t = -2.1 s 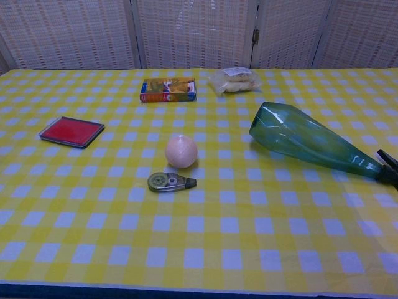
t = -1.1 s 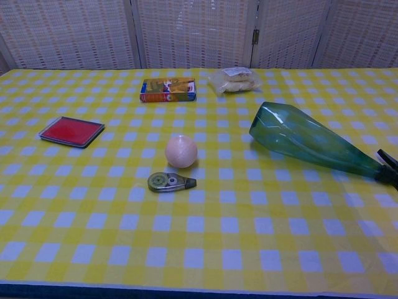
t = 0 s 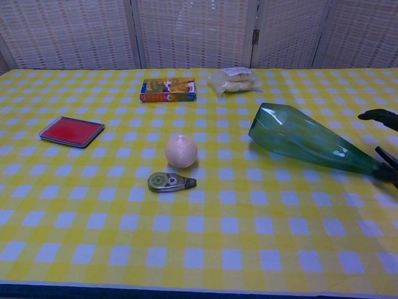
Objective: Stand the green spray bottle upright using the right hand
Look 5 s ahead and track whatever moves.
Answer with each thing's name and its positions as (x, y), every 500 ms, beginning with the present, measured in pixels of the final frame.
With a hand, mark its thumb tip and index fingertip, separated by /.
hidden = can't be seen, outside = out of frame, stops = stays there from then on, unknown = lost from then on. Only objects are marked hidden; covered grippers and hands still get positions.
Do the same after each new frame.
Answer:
green spray bottle: (315, 143) (321, 145) (307, 145) (297, 141) (297, 141) (297, 141) (297, 141) (297, 141) (297, 141) (289, 131) (286, 127)
right robot hand: (392, 176)/(358, 117) (378, 151)/(354, 103) (315, 119)/(299, 76) (275, 110)/(263, 64) (292, 111)/(279, 58) (319, 141)/(298, 81) (346, 168)/(326, 107) (363, 157)/(342, 94) (327, 169)/(308, 106) (333, 146)/(317, 88) (343, 116)/(327, 61)

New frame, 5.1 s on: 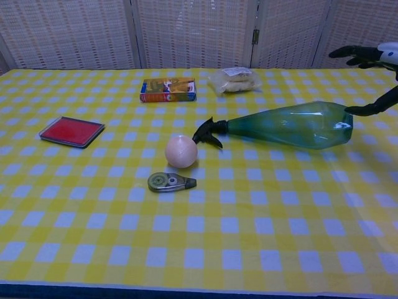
green spray bottle: (285, 126) (285, 126) (285, 126) (285, 126) (284, 124) (287, 109) (317, 79) (360, 87) (377, 104) (390, 123) (395, 130)
right robot hand: (345, 110)/(329, 55) (314, 99)/(293, 52) (256, 130)/(236, 93) (259, 139)/(242, 104) (260, 138)/(248, 107) (259, 116)/(255, 89) (290, 76)/(297, 45) (342, 79)/(351, 47) (363, 102)/(368, 69) (382, 115)/(380, 78) outside

